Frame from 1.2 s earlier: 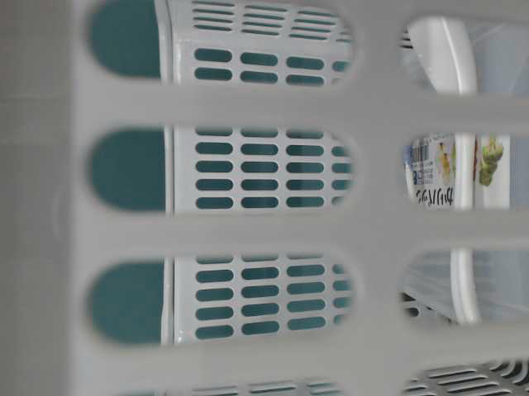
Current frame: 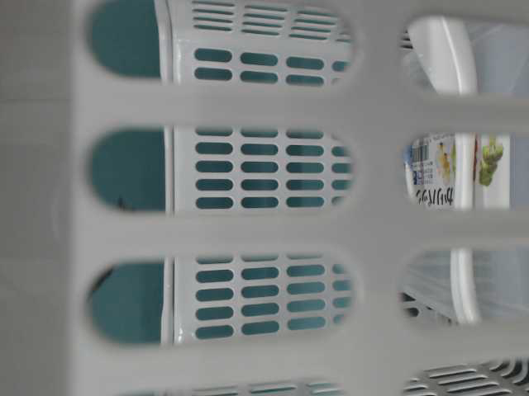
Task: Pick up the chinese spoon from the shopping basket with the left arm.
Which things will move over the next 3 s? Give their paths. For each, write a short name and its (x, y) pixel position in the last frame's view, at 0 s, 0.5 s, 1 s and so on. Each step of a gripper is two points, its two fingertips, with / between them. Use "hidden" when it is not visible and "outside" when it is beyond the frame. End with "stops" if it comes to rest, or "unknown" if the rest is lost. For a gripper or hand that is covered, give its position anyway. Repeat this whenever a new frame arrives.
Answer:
white chinese spoon: (455, 153) (455, 153) (455, 153) (448, 152) (349, 148) hidden hidden
black two-finger gripper: (122, 200)/(134, 211) (288, 170)/(293, 184) (443, 146)/(443, 165) (489, 152)/(493, 175) (372, 155)/(373, 175) outside outside

